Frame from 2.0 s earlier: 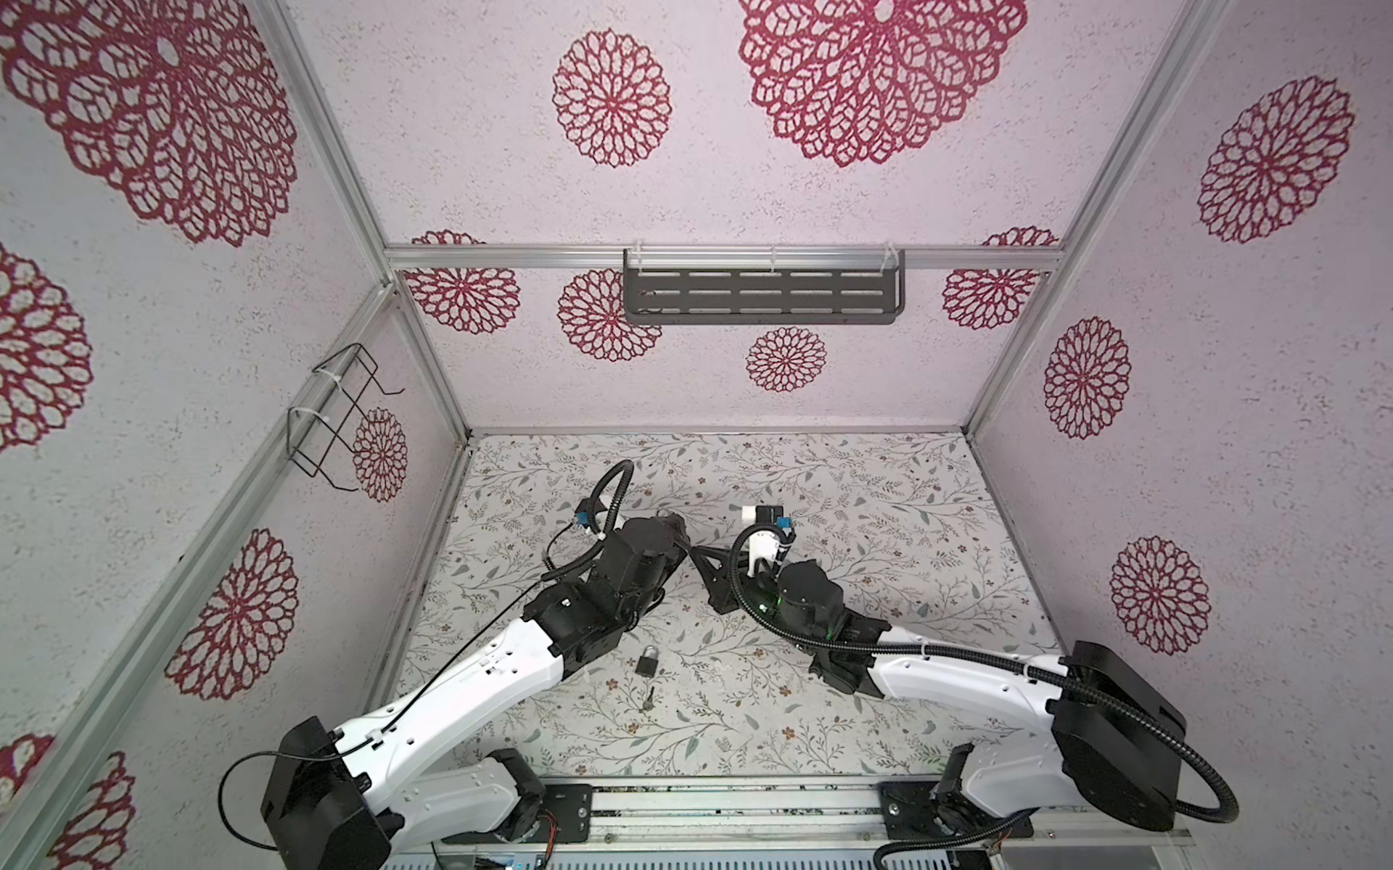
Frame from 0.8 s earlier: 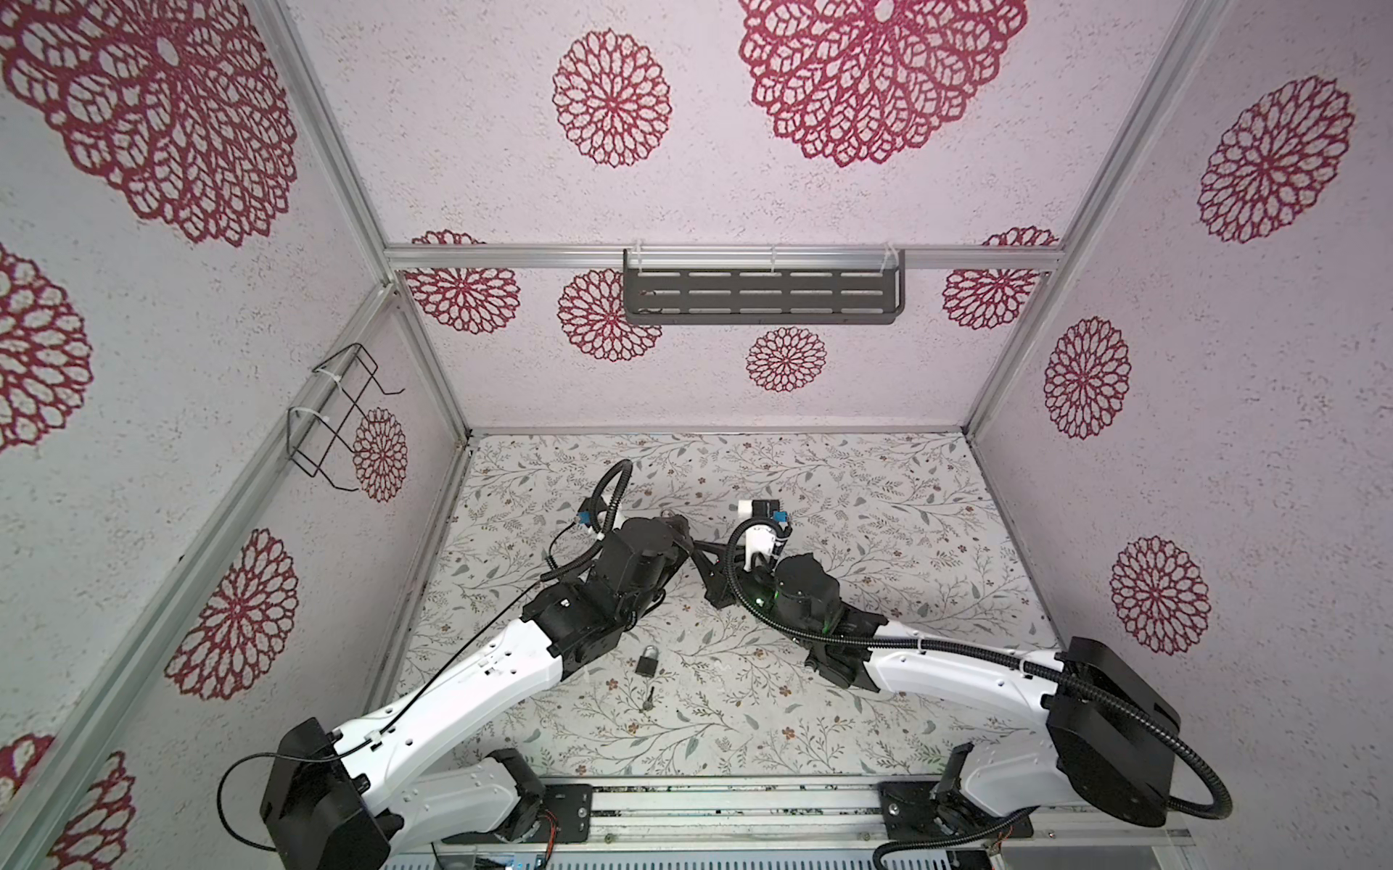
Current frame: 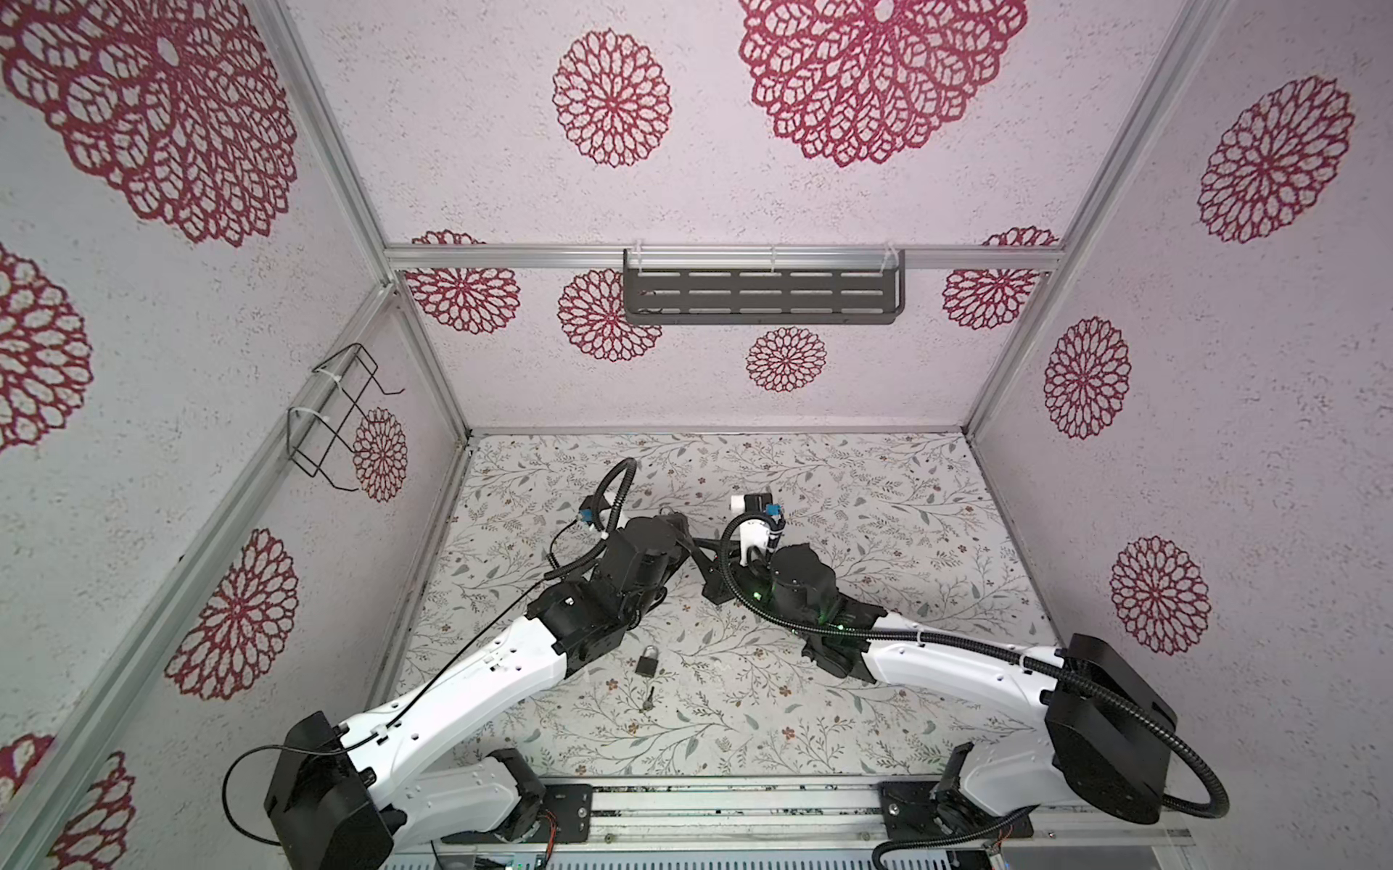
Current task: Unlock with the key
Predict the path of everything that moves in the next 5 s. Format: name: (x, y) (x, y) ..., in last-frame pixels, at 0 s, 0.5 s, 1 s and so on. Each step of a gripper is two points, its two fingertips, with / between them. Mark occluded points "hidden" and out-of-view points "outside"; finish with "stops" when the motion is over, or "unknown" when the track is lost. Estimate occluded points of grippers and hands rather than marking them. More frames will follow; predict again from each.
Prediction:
small black padlock: (679, 526) (683, 529) (683, 529) (683, 527) (683, 525) (680, 521) (681, 512) (687, 499) stops
robot's left gripper: (676, 535)/(688, 522) (678, 535)/(691, 523) (678, 537)/(691, 524) (678, 535)/(691, 522) (679, 533)/(691, 520) (677, 532)/(686, 519) (682, 520)/(688, 507) (687, 515)/(693, 503) (698, 510)/(700, 507) (666, 524)/(684, 504) (682, 515)/(704, 496)
robot's right gripper: (688, 542)/(689, 541) (694, 542)/(700, 540) (697, 539)/(705, 537) (690, 537)/(696, 536) (691, 534)/(693, 534) (688, 532)/(689, 532) (689, 521)/(690, 521) (695, 514)/(696, 514) stops

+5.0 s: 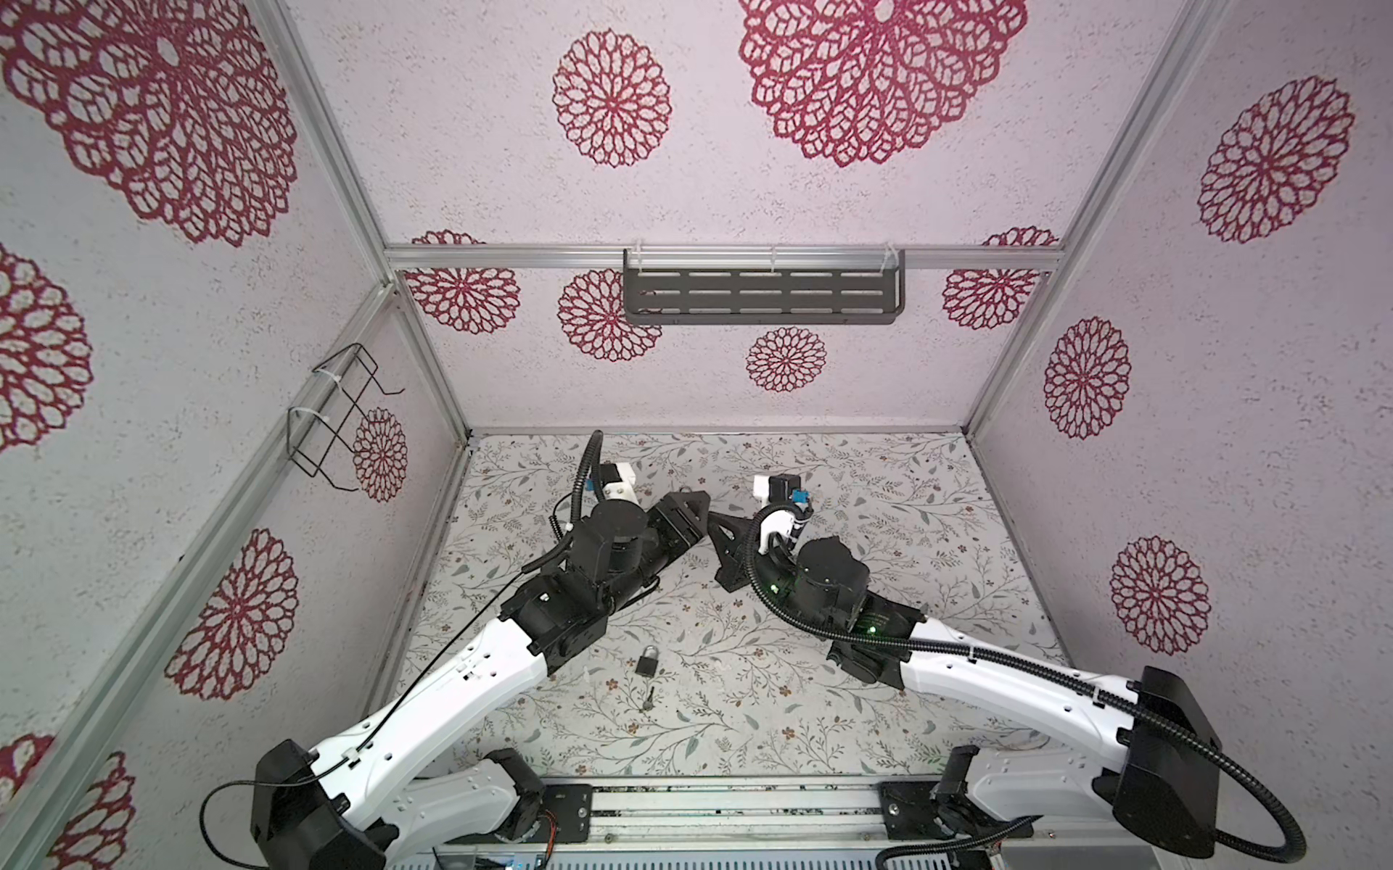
small black padlock: (696, 502) (696, 507) (695, 505) (689, 506) (684, 507) (683, 507) (681, 507) (678, 507) (677, 504) (668, 510) (659, 540)
robot's left gripper: (684, 515)/(706, 496) (689, 517)/(706, 503) (691, 512)/(704, 500) (686, 513)/(698, 501) (680, 514)/(692, 501) (679, 514)/(691, 501) (679, 513)/(690, 501) (676, 517)/(686, 505) (682, 509)/(688, 497) (665, 514)/(676, 502) (643, 540)/(661, 537)
robot's right gripper: (704, 517)/(705, 517) (703, 522)/(704, 521) (703, 520)/(704, 519) (697, 524)/(708, 519) (695, 526)/(708, 521) (690, 527)/(702, 523) (689, 524)/(697, 522) (688, 524)/(690, 523) (690, 516)/(690, 516) (681, 514)/(692, 514) (719, 517)/(748, 512)

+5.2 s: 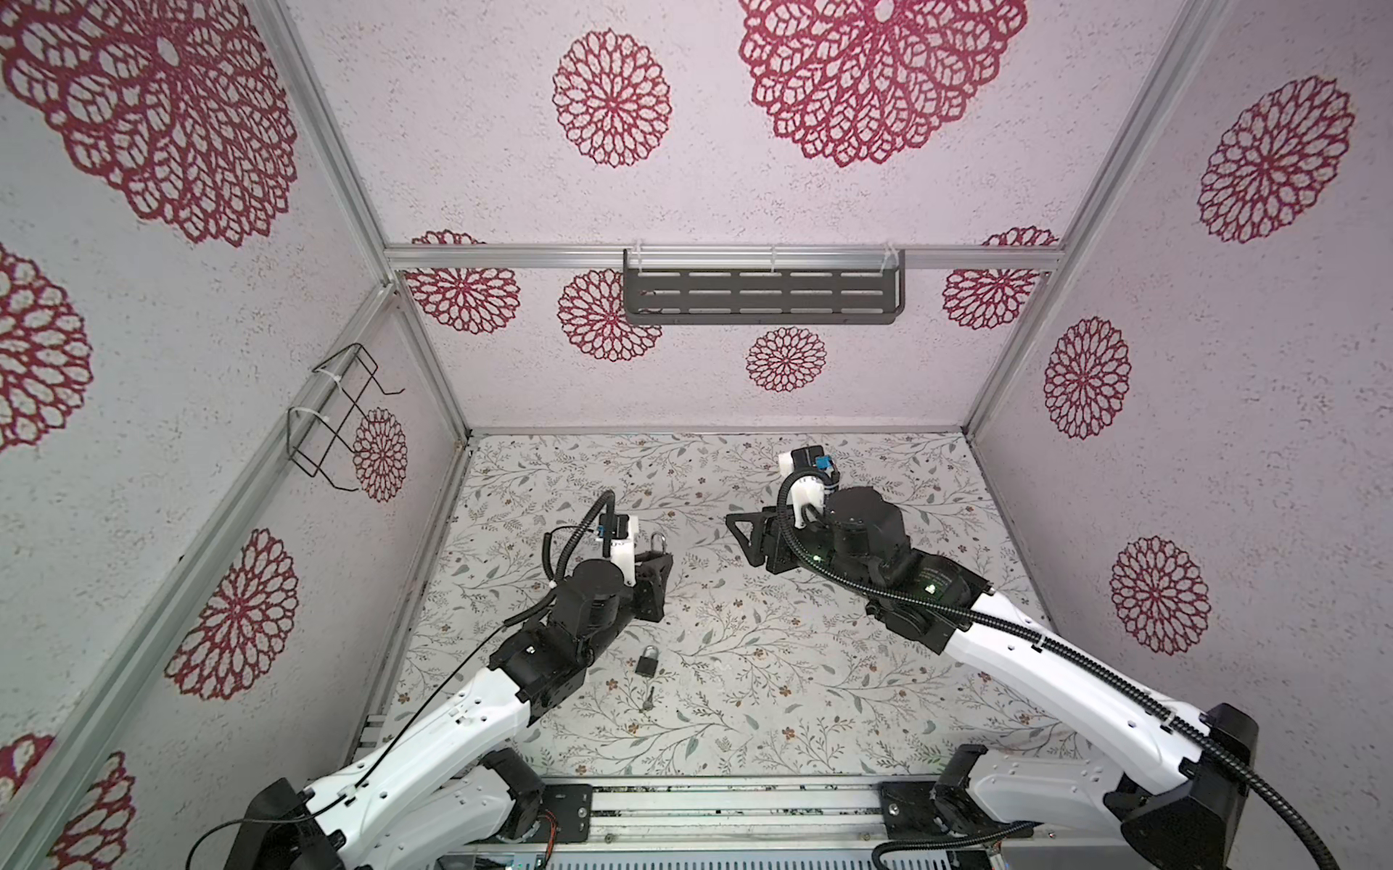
small black padlock: (657, 557) (686, 559) (697, 557) (702, 560) (707, 563) (705, 559) (708, 557) (711, 560) (713, 560) (717, 549) (720, 542)
robot's left gripper: (652, 558)/(671, 560) (683, 556)/(700, 565) (695, 555)/(712, 565) (699, 556)/(716, 567) (701, 557)/(717, 568) (698, 553)/(715, 564) (700, 551)/(717, 562) (708, 556)/(724, 568) (707, 554)/(723, 566) (699, 548)/(716, 557) (719, 544)/(737, 544)
robot's right gripper: (727, 520)/(761, 513) (714, 532)/(753, 521) (699, 536)/(740, 521) (705, 538)/(749, 521) (710, 536)/(754, 519) (722, 528)/(766, 512) (727, 540)/(771, 523) (727, 528)/(771, 512) (728, 534)/(770, 518) (748, 539)/(793, 524) (804, 560)/(852, 561)

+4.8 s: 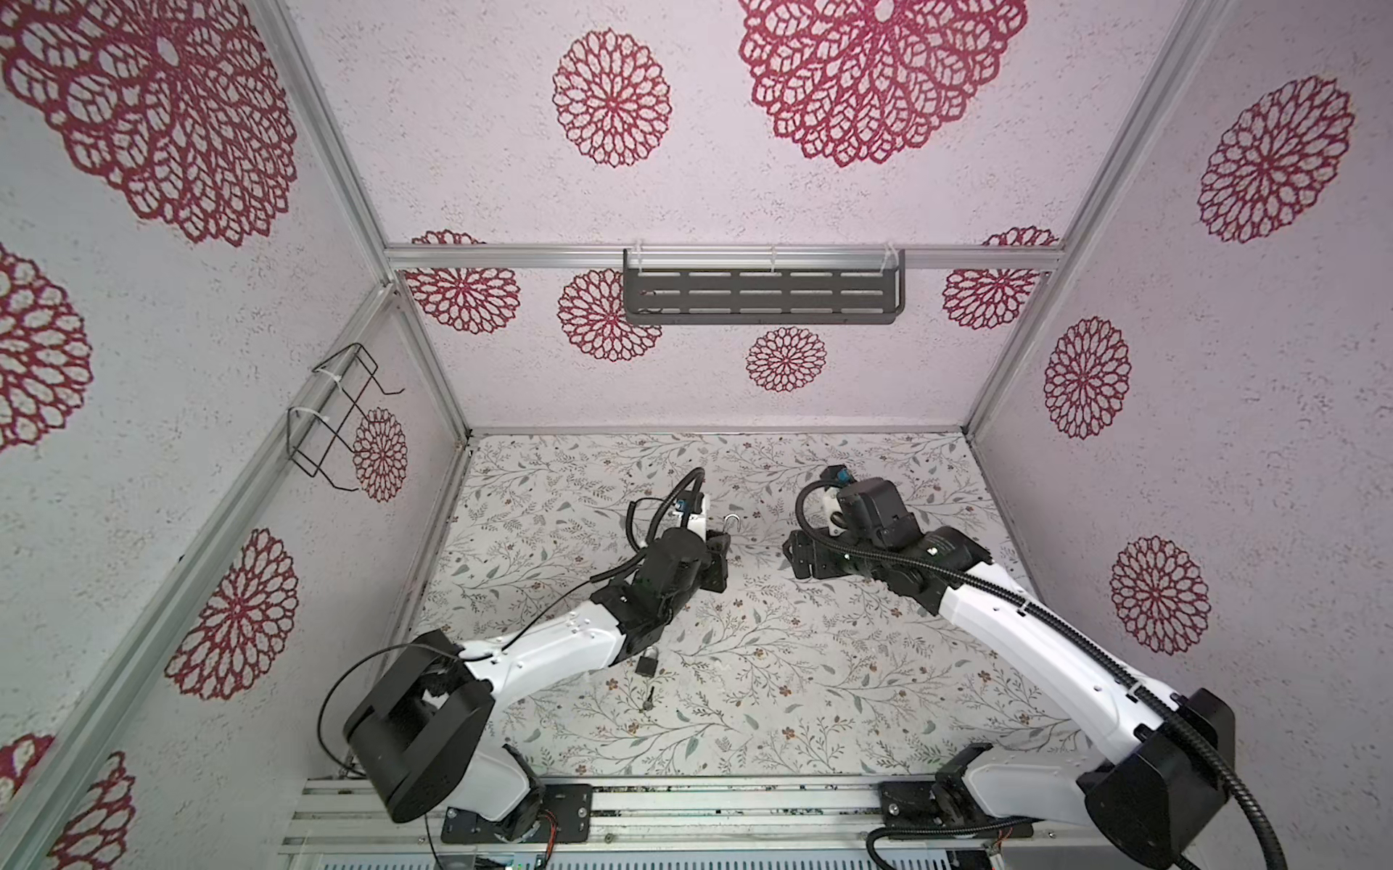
small black padlock: (720, 542) hidden hidden (736, 572) stops
robot's left gripper: (709, 536)/(727, 539) (724, 567)/(741, 566) (726, 572)/(743, 570) (707, 574)/(735, 568) (635, 565)/(665, 555) (572, 602)/(604, 589) (554, 624)/(586, 608) (550, 629)/(580, 611) (553, 625)/(582, 607) stops
robot's right gripper: (786, 549)/(834, 543) (806, 566)/(853, 570) (805, 562)/(852, 567) (799, 565)/(844, 569) (730, 597)/(774, 587) (656, 680)/(699, 654) (633, 698)/(676, 670) (638, 707)/(681, 677) (664, 707)/(706, 674) (656, 706)/(696, 681) (666, 712)/(706, 685)

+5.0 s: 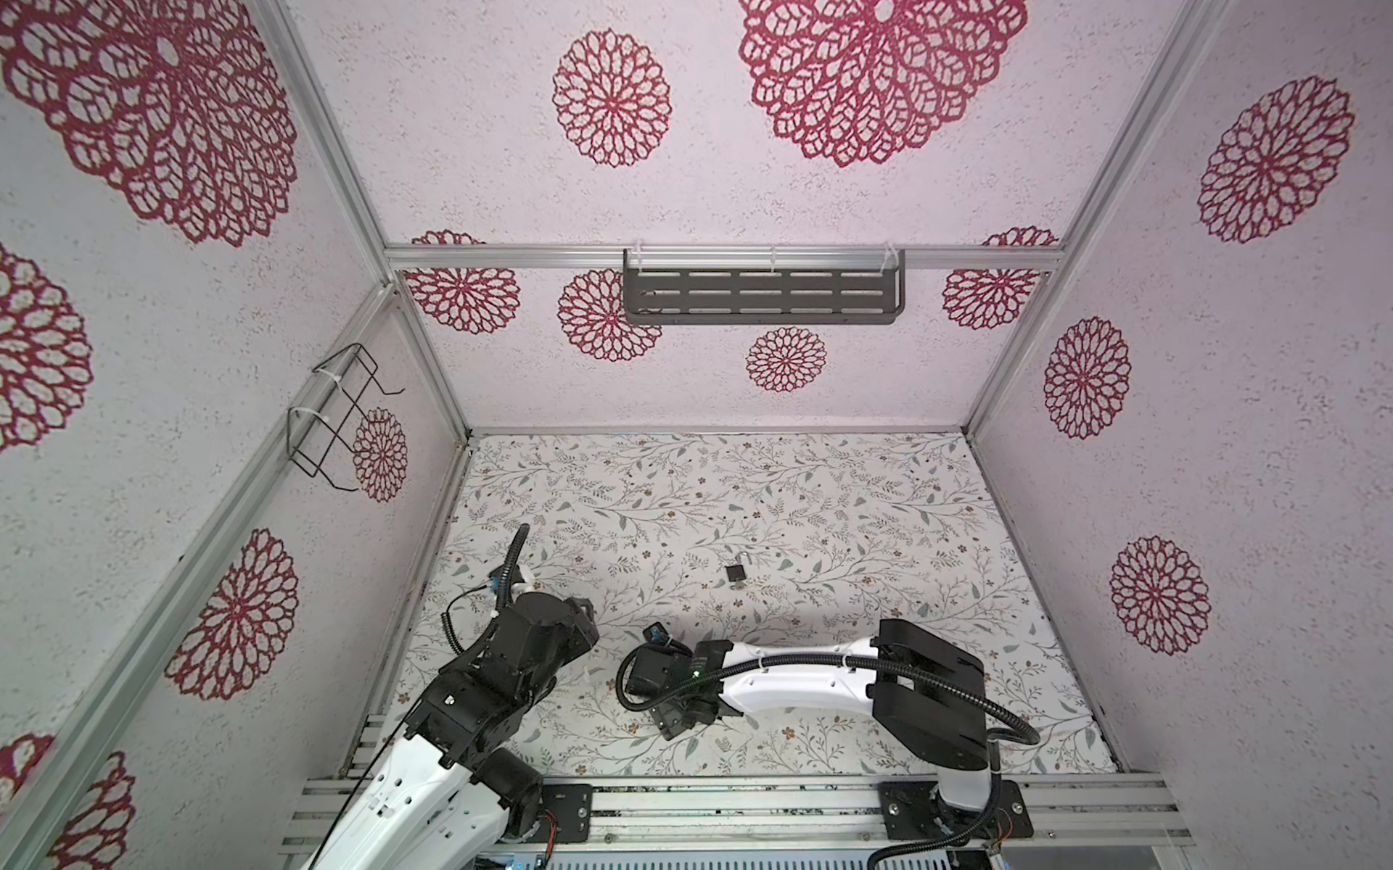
small silver key: hidden hidden hidden hidden hidden hidden hidden (679, 602) (659, 596) (649, 594) (646, 594)
robot's left gripper: (562, 623)/(591, 605) (568, 621)/(597, 604) (568, 620)/(597, 603) (572, 618)/(600, 601) (575, 616)/(603, 599) (591, 607)/(616, 589) (624, 605)/(645, 587) (651, 610)/(666, 589) (655, 604)/(660, 572) (658, 602)/(660, 565) (651, 589)/(650, 563)
robot's right gripper: (666, 711)/(706, 685) (677, 708)/(710, 686) (676, 706)/(699, 691) (680, 702)/(692, 694) (684, 698)/(690, 695) (698, 688)/(700, 687) (701, 650)/(702, 649) (687, 610)/(688, 610) (665, 600)/(666, 599) (648, 597)/(649, 596) (646, 601)/(647, 600)

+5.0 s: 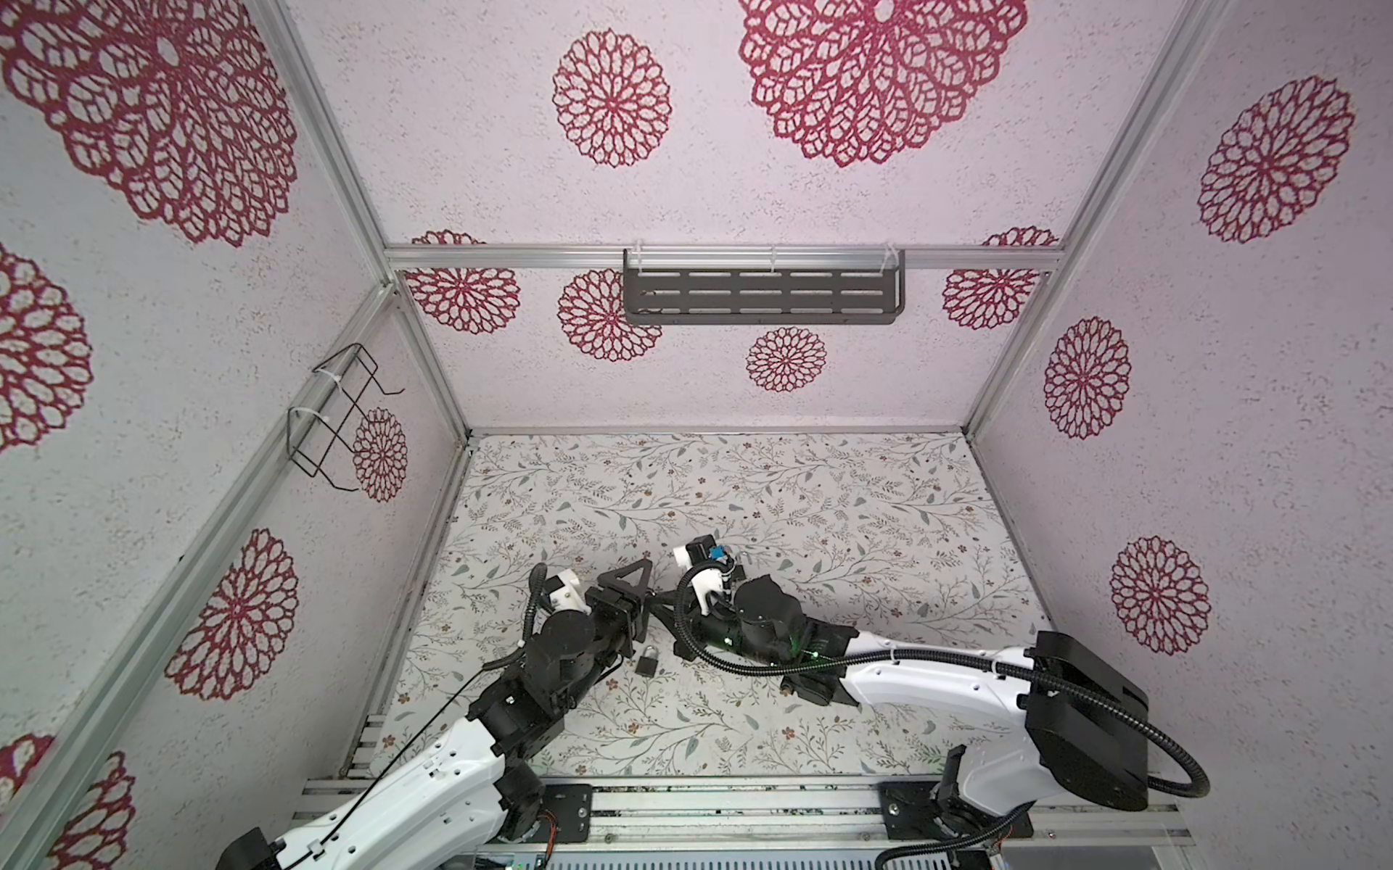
small silver key: (646, 594) (649, 597) (652, 598) (656, 596) (661, 585) (657, 580) (658, 574) (660, 568) (663, 566) (678, 573) (692, 616)
robot's left gripper: (651, 589)/(650, 563) (647, 587)/(646, 573) (645, 585)/(645, 579) (644, 581)/(644, 579) (646, 560)/(647, 558) (656, 551)/(657, 550) (663, 547)/(664, 547) (666, 544)/(667, 544) (664, 538)/(665, 538) (638, 547)/(660, 544) (626, 610)/(661, 602)
robot's right gripper: (646, 601)/(647, 600) (655, 605)/(656, 604) (658, 603)/(659, 602) (658, 607)/(664, 601) (667, 585)/(680, 576) (661, 586)/(670, 579) (660, 579)/(665, 575) (662, 574)/(664, 572) (663, 569)/(664, 569) (684, 580)/(685, 579) (697, 628)/(699, 627)

